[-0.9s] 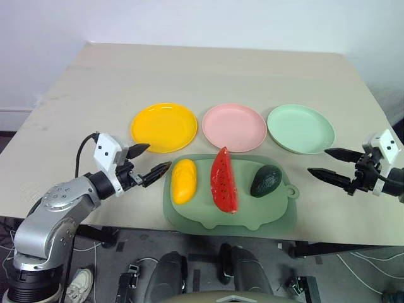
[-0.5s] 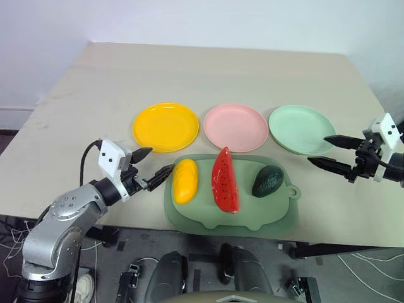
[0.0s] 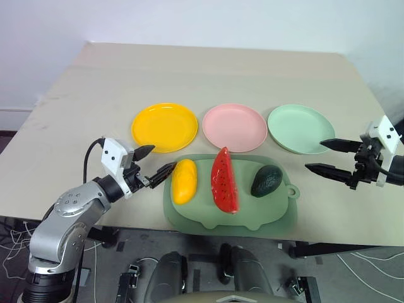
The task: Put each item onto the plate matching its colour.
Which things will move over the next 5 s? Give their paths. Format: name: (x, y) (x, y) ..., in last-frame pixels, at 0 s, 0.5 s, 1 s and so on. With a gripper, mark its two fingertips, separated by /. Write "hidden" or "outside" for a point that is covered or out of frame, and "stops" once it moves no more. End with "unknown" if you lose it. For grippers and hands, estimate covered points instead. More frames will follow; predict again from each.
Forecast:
dark green avocado: (266, 181) (266, 181) (266, 181) (266, 181) (271, 169) (291, 130) (296, 127) (303, 129) stops
red watermelon slice: (223, 181) (223, 181) (223, 181) (223, 181) (223, 181) (223, 181) (223, 181) (223, 181) (223, 181) (225, 182) (234, 184)
left gripper: (155, 146)/(177, 162) (146, 143)/(168, 159) (143, 145)/(166, 163) (147, 144)/(171, 162) (154, 142)/(177, 161) (159, 140)/(181, 160) (158, 140)/(180, 160) (146, 137)/(167, 155) stops
right gripper: (319, 143)/(304, 165) (288, 143)/(288, 178) (257, 166)/(274, 195) (250, 169)/(266, 193) (260, 158)/(271, 179) (289, 119)/(289, 142) (284, 118)/(282, 144) (248, 138)/(238, 162) (231, 149)/(218, 171) (229, 153)/(216, 171) (233, 170)/(222, 183)

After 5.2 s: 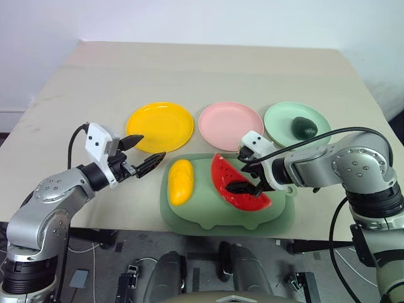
red watermelon slice: (237, 186) (240, 151) (237, 117) (235, 120) stops
yellow mango: (183, 182) (183, 182) (183, 182) (183, 182) (183, 182) (184, 182) (184, 182) (182, 176) (169, 146) (157, 125) (157, 126)
left gripper: (145, 136)/(166, 152) (144, 135)/(166, 151) (143, 133)/(165, 149) (135, 133)/(159, 149) (132, 137)/(157, 151) (153, 152)/(171, 161) (174, 167)/(185, 170) (186, 171)/(192, 170) (173, 142)/(179, 140) (160, 121)/(166, 120) (140, 115)/(157, 117)
right gripper: (235, 176)/(225, 187) (238, 145)/(229, 156) (235, 113)/(229, 124) (246, 93)/(236, 115) (253, 82)/(241, 112) (251, 101)/(238, 132) (248, 121)/(235, 153) (246, 135)/(232, 166) (246, 132)/(232, 164) (244, 132)/(231, 163) (256, 136)/(243, 165)

